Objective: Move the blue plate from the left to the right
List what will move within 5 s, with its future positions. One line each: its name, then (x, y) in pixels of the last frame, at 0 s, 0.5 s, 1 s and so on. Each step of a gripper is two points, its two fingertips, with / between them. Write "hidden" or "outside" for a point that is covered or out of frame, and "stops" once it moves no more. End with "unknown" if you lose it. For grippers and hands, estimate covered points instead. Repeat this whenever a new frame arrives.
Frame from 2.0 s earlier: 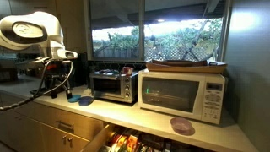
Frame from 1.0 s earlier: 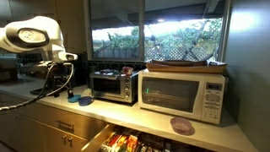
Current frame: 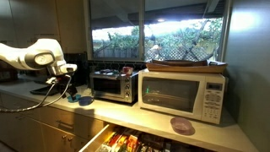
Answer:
teal blue plate: (74, 98) (74, 98) (74, 98) (74, 98) (74, 98) (74, 98) (73, 98) (72, 96) (73, 89) (78, 85) (86, 85)
gripper: (75, 100)/(65, 98) (74, 100)/(68, 95) (74, 101)/(68, 96) (69, 102)/(67, 96) (70, 101)/(69, 95) (74, 104)/(73, 99) (73, 102)/(73, 100) (73, 100)/(73, 99) (74, 90)/(74, 89) (75, 88)/(75, 88) (85, 86)/(85, 86)

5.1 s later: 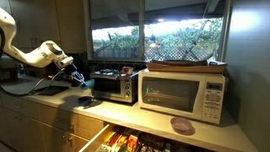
teal blue plate: (88, 84) (91, 84) (100, 83) (107, 85) (115, 91) (125, 99) (130, 103) (134, 106) (138, 110) (141, 114) (141, 116)
gripper: (86, 86)/(86, 86) (87, 86)/(87, 86) (99, 84)/(99, 84) (101, 87)/(102, 86) (109, 93)/(110, 92) (117, 107)/(117, 107) (120, 109)/(120, 108) (127, 112)/(127, 111) (133, 116)/(133, 116) (136, 119)/(136, 119) (134, 120)/(136, 119)

